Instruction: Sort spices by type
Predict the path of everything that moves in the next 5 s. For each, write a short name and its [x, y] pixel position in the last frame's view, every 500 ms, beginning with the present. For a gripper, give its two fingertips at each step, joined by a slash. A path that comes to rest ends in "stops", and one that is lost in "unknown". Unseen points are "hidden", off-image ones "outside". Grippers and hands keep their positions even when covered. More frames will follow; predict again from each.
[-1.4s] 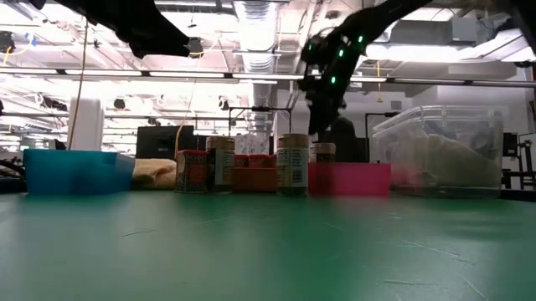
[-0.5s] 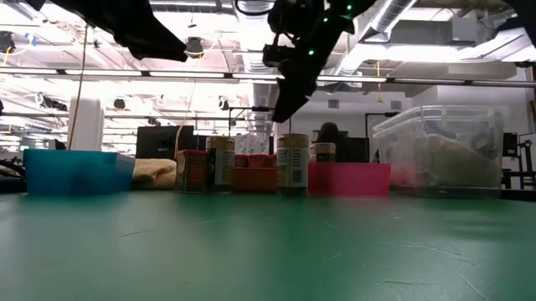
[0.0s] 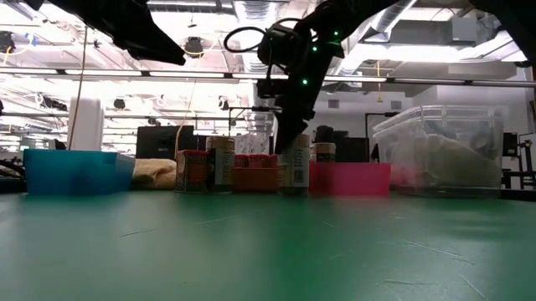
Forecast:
spice jar with tan lid and barcode label: [294, 165] [303, 147] [313, 128] [337, 117] [354, 138] [356, 162] [356, 168] stops
robot's left gripper: [186, 60]/[186, 53] [186, 61]/[186, 55] [186, 61]/[186, 56] [186, 61]/[186, 55] [186, 61]/[186, 55] [186, 61]/[186, 55] [185, 63]/[185, 58] [184, 65]/[183, 61] [186, 60]/[186, 58] [176, 76]/[176, 74] [161, 97]/[164, 92]
robot's right gripper: [275, 152]/[282, 150] [282, 167]/[288, 165] [291, 149]/[296, 149] [324, 107]/[334, 106] [341, 141]/[353, 140] [339, 150]/[354, 150] [327, 121]/[341, 123] [273, 92]/[283, 97] [231, 116]/[242, 119] [209, 118]/[220, 120] [208, 119]/[218, 123]

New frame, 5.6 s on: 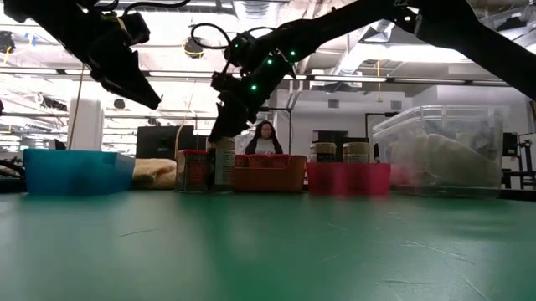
spice jar with tan lid: [220, 165] [220, 165] [260, 145] [310, 120] [335, 108] [341, 143] [344, 159] [344, 164] [344, 168] stops
robot's left gripper: [159, 105]/[161, 101] [159, 105]/[161, 101] [163, 99]/[164, 96] [166, 89]/[167, 84] [173, 81]/[175, 74] [176, 77]/[177, 71] [176, 77]/[176, 72] [176, 77]/[177, 72] [176, 77]/[177, 72] [178, 78]/[181, 74] [191, 119]/[188, 122]
robot's right gripper: [209, 137]/[221, 139] [207, 153]/[216, 155] [240, 122]/[246, 128] [300, 97]/[306, 100] [324, 96]/[339, 94] [330, 139]/[344, 136] [329, 145]/[344, 144] [330, 144]/[347, 143] [319, 97]/[335, 100] [268, 85]/[282, 96] [288, 116]/[300, 122]

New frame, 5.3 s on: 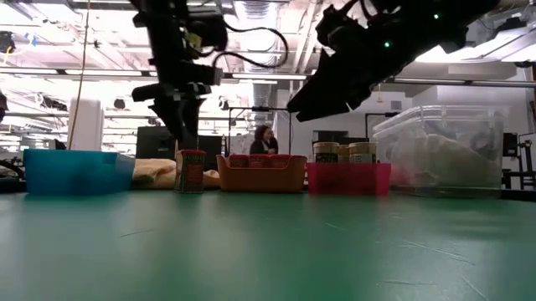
red spice tin: [190, 171] [190, 171] [190, 171] [190, 171] [190, 171] [198, 158] [240, 130] [246, 143] [255, 140] [257, 142] [259, 142]
robot's left gripper: [195, 136]/[184, 140] [200, 140]/[181, 144] [197, 146]/[176, 147] [202, 148]/[174, 149] [200, 166]/[173, 168] [197, 154]/[182, 156] [233, 127]/[225, 130] [239, 138]/[233, 141] [248, 135]/[244, 140] [249, 138]/[246, 144] [249, 139]/[246, 145]
robot's right gripper: [288, 109]/[298, 120] [293, 104]/[300, 117] [294, 102]/[300, 116] [293, 101]/[300, 116] [293, 101]/[300, 116] [295, 106]/[302, 119] [298, 113]/[305, 124] [296, 110]/[303, 122] stops

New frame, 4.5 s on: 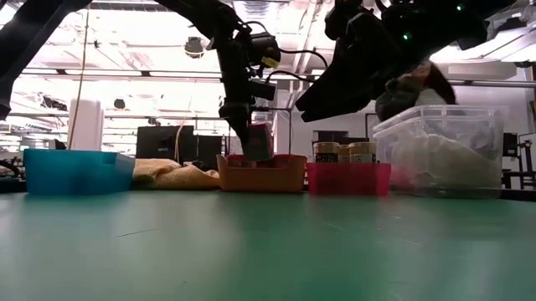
red spice tin: [257, 142] [259, 142] [250, 148] [246, 150] [242, 159] [242, 166] [244, 171] stops
robot's left gripper: [249, 138]/[246, 144] [249, 139]/[246, 145] [247, 141]/[244, 146] [245, 141]/[242, 146] [242, 144]/[238, 149] [234, 149]/[230, 157] [241, 117]/[241, 119] [213, 110]/[210, 108] [201, 112]/[199, 107] [185, 111]/[183, 106] [163, 110]/[161, 104]
robot's right gripper: [297, 107]/[303, 120] [298, 107]/[304, 120] [299, 105]/[304, 119] [299, 105]/[304, 119] [299, 105]/[304, 119] [299, 106]/[304, 119] [315, 121]/[320, 130] [358, 88]/[360, 106] [368, 72]/[370, 89] [400, 66]/[403, 83] [424, 72]/[426, 89]

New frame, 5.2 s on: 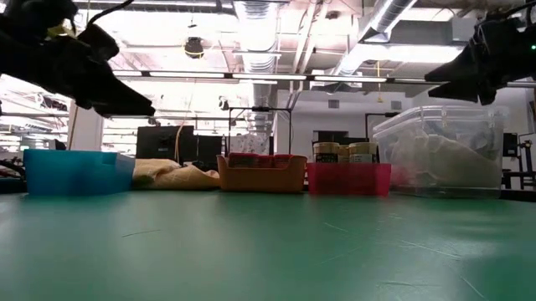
robot's left gripper: [156, 110]/[154, 104] [146, 96]/[140, 88] [142, 98]/[136, 91] [139, 91]/[129, 83] [141, 77]/[131, 68] [142, 83]/[132, 78] [136, 109]/[125, 108] stops
robot's right gripper: [425, 78]/[429, 94] [413, 78]/[416, 95] stops

